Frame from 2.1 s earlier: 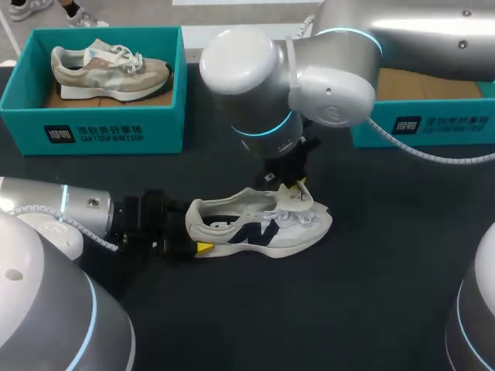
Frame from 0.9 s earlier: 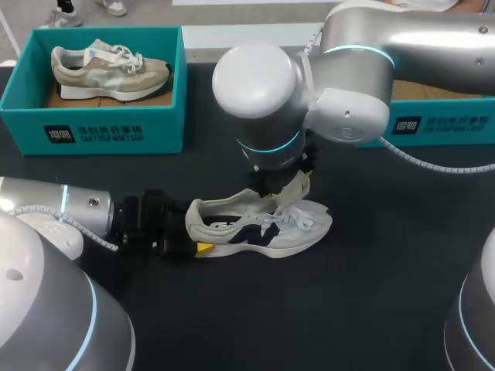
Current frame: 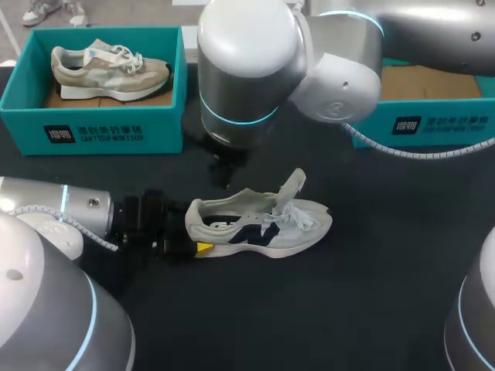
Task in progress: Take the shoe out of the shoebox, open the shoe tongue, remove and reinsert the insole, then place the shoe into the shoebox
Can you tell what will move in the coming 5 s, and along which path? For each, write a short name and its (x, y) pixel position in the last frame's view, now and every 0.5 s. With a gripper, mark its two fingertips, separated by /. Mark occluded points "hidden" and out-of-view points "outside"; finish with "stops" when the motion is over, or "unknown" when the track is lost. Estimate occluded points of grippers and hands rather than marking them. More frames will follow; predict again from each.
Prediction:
robot's right gripper: (224, 185)/(238, 162) (229, 173)/(230, 172) (232, 208)/(232, 208) (236, 218)/(236, 218) (243, 227)/(244, 216) (241, 237)/(242, 223) (243, 232)/(243, 232) (239, 229)/(241, 215) (237, 233)/(239, 219) (240, 233)/(241, 232) (250, 215)/(250, 215)

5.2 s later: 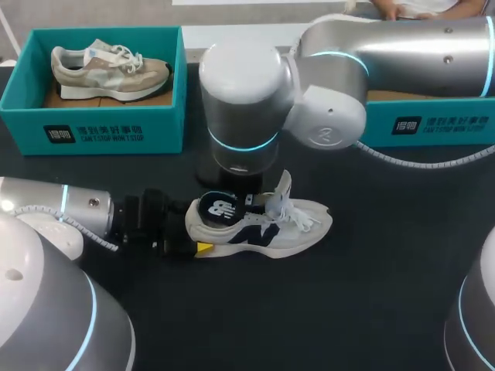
black and blue insole: (254, 220) (241, 213) (227, 206) (227, 206) (227, 206) (226, 207) (212, 187) (216, 160) (219, 133) (223, 106) (245, 99)
robot's right gripper: (247, 210)/(247, 209) (233, 197)/(233, 197) (212, 191)/(212, 191) (217, 205)/(221, 186) (205, 214)/(210, 192) (206, 211)/(207, 204) (190, 181)/(190, 181) (188, 159)/(188, 159) (186, 104)/(186, 104) (211, 83)/(211, 83) (236, 64)/(236, 65)

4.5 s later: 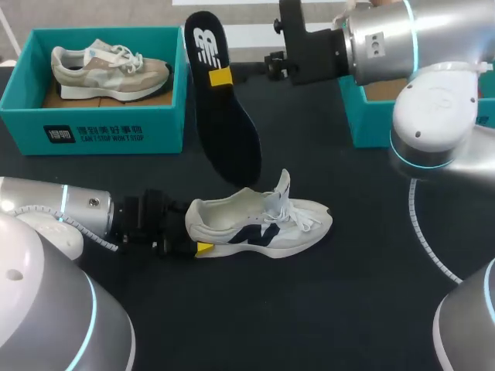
black and blue insole: (223, 106) (245, 99) (258, 105) (264, 124) (272, 129) stops
robot's left gripper: (210, 219)/(212, 248) (210, 219)/(212, 248) (210, 219)/(212, 248) (210, 219)/(212, 248) (210, 219)/(212, 248) (204, 216)/(206, 249) (192, 208)/(194, 244) (191, 201)/(191, 237) (191, 191)/(189, 226) (199, 194)/(196, 230) (204, 190)/(201, 225)
robot's right gripper: (211, 83)/(211, 83) (236, 64)/(236, 65) (256, 74)/(256, 75) (256, 96)/(256, 96) (264, 96)/(264, 97) stops

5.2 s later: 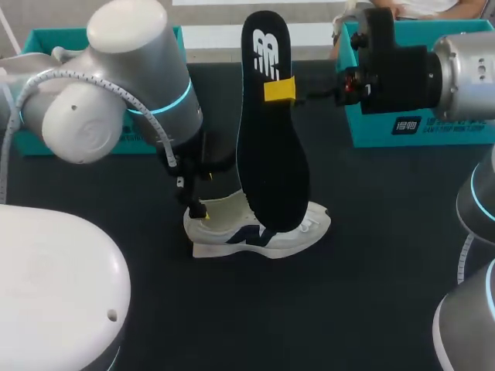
white sneaker with black logo: (257, 225) (257, 225) (253, 223) (250, 220) (244, 212) (240, 211) (244, 217) (253, 227) (256, 236) stops
black and blue insole: (272, 129) (272, 129) (272, 129) (272, 129) (272, 129) (272, 129) (272, 129) (272, 129) (272, 129) (272, 129) (291, 104)
robot's left gripper: (206, 185)/(204, 220) (228, 178)/(227, 210) (245, 197)/(244, 217) (245, 214)/(244, 215) (240, 199)/(239, 200) (239, 200)/(238, 201) (252, 208)/(251, 208) (268, 214)/(266, 214) (269, 224)/(263, 223) (291, 189)/(257, 187) (280, 141)/(239, 146)
robot's right gripper: (264, 97)/(264, 97) (264, 97)/(264, 97) (264, 97)/(264, 97) (264, 97)/(264, 97) (264, 97)/(264, 97) (264, 97)/(264, 97) (264, 97)/(264, 97) (264, 97)/(264, 97) (264, 97)/(264, 97) (264, 97)/(264, 97) (291, 70)/(291, 70)

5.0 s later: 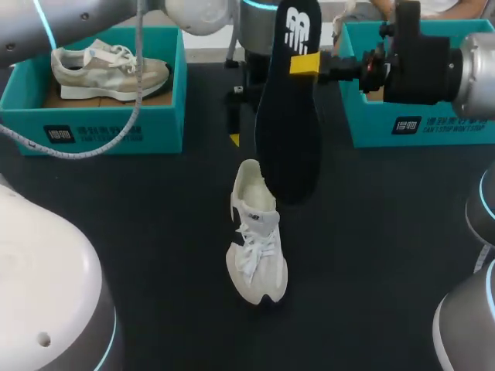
black and blue insole: (291, 104) (341, 95) (330, 91) (329, 90) (321, 97) (292, 106) (278, 101) (254, 107) (244, 107) (222, 104) (212, 102)
robot's left gripper: (280, 141)/(239, 146) (253, 105)/(209, 114) (228, 96)/(184, 113) (225, 89)/(186, 113) (209, 68)/(178, 102) (217, 80)/(198, 115) (230, 89)/(217, 124) (235, 99)/(230, 121) (240, 116)/(240, 118) (216, 110)/(215, 112) (208, 108)/(208, 111)
robot's right gripper: (291, 70)/(291, 70) (344, 62)/(344, 63) (334, 59)/(334, 60) (334, 58)/(334, 59) (323, 68)/(323, 69) (294, 74)/(294, 75) (280, 70)/(280, 71) (257, 77)/(257, 78) (247, 80)/(248, 82) (262, 78)/(267, 99) (308, 82)/(305, 114)

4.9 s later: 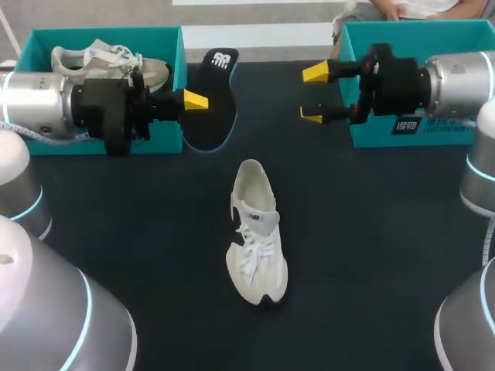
black and blue insole: (211, 103) (215, 100) (216, 101) (217, 104) (219, 101) (221, 97) (227, 101) (227, 104) (224, 115) (224, 117) (231, 125)
robot's left gripper: (207, 109)/(207, 112) (211, 106)/(211, 109) (214, 106)/(214, 109) (211, 104)/(211, 107) (210, 98)/(210, 102) (214, 87)/(214, 89) (222, 90)/(221, 91) (222, 89)/(222, 89) (219, 94)/(218, 92) (219, 94)/(219, 93) (224, 106)/(223, 103)
robot's right gripper: (301, 82)/(299, 113) (314, 75)/(312, 108) (314, 76)/(312, 108) (314, 76)/(312, 109) (314, 76)/(312, 108) (314, 75)/(312, 108) (314, 75)/(312, 108) (314, 75)/(312, 108) (300, 75)/(309, 106) (289, 80)/(311, 104) (254, 99)/(293, 111)

